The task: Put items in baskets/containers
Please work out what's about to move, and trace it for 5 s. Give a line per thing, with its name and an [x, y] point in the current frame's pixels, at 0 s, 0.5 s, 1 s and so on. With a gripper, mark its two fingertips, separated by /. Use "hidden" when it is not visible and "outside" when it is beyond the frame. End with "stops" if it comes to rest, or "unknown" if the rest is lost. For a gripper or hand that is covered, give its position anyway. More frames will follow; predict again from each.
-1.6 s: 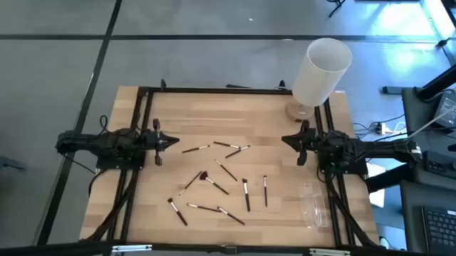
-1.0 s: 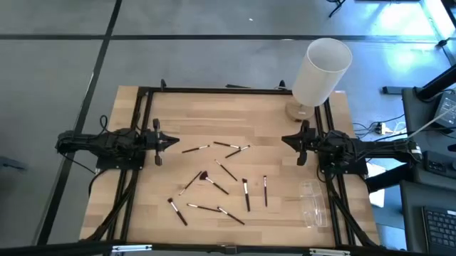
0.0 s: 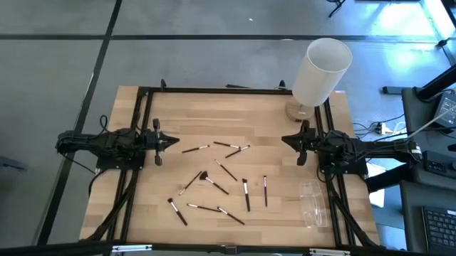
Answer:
robot's left gripper: [179, 140]/[180, 141] [179, 140]/[180, 141] [179, 140]/[180, 140] [179, 140]/[180, 141] [178, 132]/[178, 132] [175, 124]/[175, 125] [175, 123]/[175, 123] [175, 123]/[175, 123] [165, 110]/[165, 111] [179, 120]/[180, 120] [209, 130]/[210, 132]
robot's right gripper: [281, 140]/[281, 139] [281, 140]/[281, 139] [282, 135]/[282, 134] [284, 130]/[284, 129] [283, 125]/[284, 124] [289, 114]/[290, 113] [273, 137]/[273, 136] [262, 149]/[263, 148] [245, 131]/[246, 130] [260, 119]/[262, 117] [267, 132]/[268, 130]

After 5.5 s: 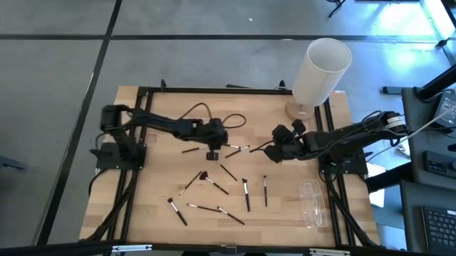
thin black makeup brush: [227, 145] [227, 142] [227, 140] [232, 134] [243, 124] [241, 121] [244, 126] [245, 127] [245, 128] [250, 131] [272, 145]
robot's left gripper: [226, 142]/[225, 145] [227, 141]/[226, 144] [223, 139]/[223, 140] [231, 133]/[231, 134] [239, 126]/[239, 127] [239, 124]/[240, 125] [243, 128]/[243, 130] [243, 129]/[243, 131] [243, 129]/[243, 131] [242, 131]/[242, 134] [238, 127]/[239, 133]
robot's right gripper: [273, 133]/[274, 132] [273, 127]/[275, 126] [271, 125]/[273, 124] [274, 126]/[275, 125] [257, 133]/[261, 129] [256, 128]/[260, 123] [247, 128]/[250, 122] [243, 129]/[246, 124] [244, 126]/[245, 124] [247, 126]/[248, 125] [271, 145]/[272, 143]

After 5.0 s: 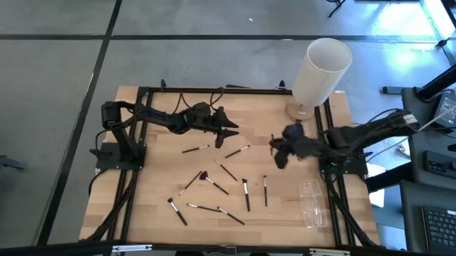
thin black makeup brush: [272, 145] [296, 169] [303, 173] [311, 178] [312, 183] stops
robot's left gripper: [238, 127]/[239, 133] [234, 120]/[235, 126] [221, 112]/[223, 118] [217, 118]/[219, 124] [217, 120]/[219, 126] [216, 118]/[219, 124] [219, 122]/[222, 128] [230, 129]/[232, 136] [241, 141]/[242, 147] [243, 144]/[244, 150] [239, 146]/[240, 151]
robot's right gripper: [271, 145]/[272, 143] [293, 168]/[294, 166] [307, 172]/[308, 171] [309, 177]/[310, 176] [309, 180]/[310, 178] [311, 179]/[313, 175] [297, 161]/[299, 155] [280, 135]/[284, 132] [269, 115]/[273, 112] [269, 116]/[273, 113] [270, 113]/[275, 110]

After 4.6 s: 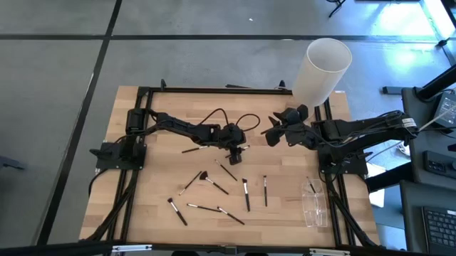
thin black makeup brush: [237, 151] [236, 150] [234, 144] [233, 127] [235, 119] [239, 125] [244, 132] [244, 132] [244, 132] [244, 133] [251, 126]
robot's left gripper: [243, 144]/[244, 150] [238, 146]/[239, 151] [237, 144]/[237, 145] [234, 118]/[235, 119] [238, 115]/[238, 117] [247, 126]/[247, 128] [247, 131]/[246, 132] [247, 130]/[247, 131] [247, 130]/[246, 131] [247, 131]/[246, 134] [245, 128]/[245, 133]
robot's right gripper: [269, 117]/[273, 113] [271, 112]/[275, 109] [273, 111]/[278, 107] [261, 119]/[264, 116] [258, 123]/[259, 120] [251, 128]/[252, 121] [248, 129]/[249, 121] [247, 129]/[248, 124] [248, 128]/[248, 127] [247, 130]/[248, 129] [252, 124]/[253, 123]

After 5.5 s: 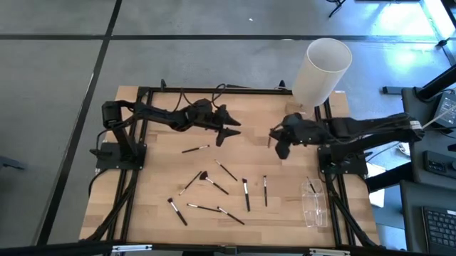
thin black makeup brush: [270, 138] [306, 159] hidden hidden [311, 186] stops
robot's left gripper: [240, 126]/[240, 133] [233, 118]/[234, 126] [232, 118]/[234, 126] [232, 117]/[234, 125] [217, 114]/[219, 122] [201, 123]/[203, 130] [202, 140]/[203, 148] [196, 140]/[197, 148] [192, 142]/[193, 147] [200, 138]/[201, 144] [198, 144]/[199, 149]
robot's right gripper: [271, 136]/[272, 135] [304, 159]/[305, 158] [309, 175]/[310, 174] [310, 184]/[314, 180] [287, 157]/[290, 153] [275, 126]/[277, 125] [263, 130]/[264, 129] [245, 131]/[246, 130] [246, 127]/[247, 126] [250, 121]/[251, 120] [248, 123]/[248, 122]

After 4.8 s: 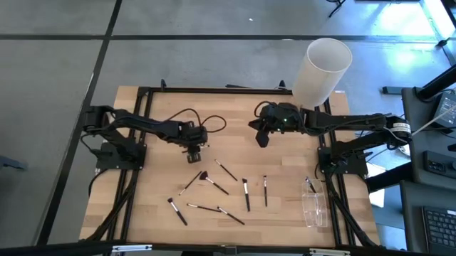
thin black makeup brush: [196, 149] [198, 146] [202, 141] [222, 131] [222, 129] [223, 130] [224, 132] [225, 133] [255, 134] [293, 151] [316, 178]
robot's left gripper: [198, 143]/[199, 149] [197, 147]/[197, 150] [207, 137]/[207, 138] [224, 129]/[224, 130] [223, 127]/[224, 128] [224, 131]/[225, 132] [226, 132]/[226, 133] [226, 132]/[226, 133] [222, 136]/[222, 137] [220, 134]/[220, 135] [215, 134]/[216, 135]
robot's right gripper: [248, 124]/[249, 123] [247, 123]/[248, 122] [245, 122]/[246, 121] [229, 135]/[229, 134] [228, 128]/[230, 123] [224, 128]/[226, 123] [224, 128]/[225, 126] [225, 128]/[226, 127] [255, 136]/[256, 134] [297, 157]/[298, 155] [312, 173]/[313, 172]

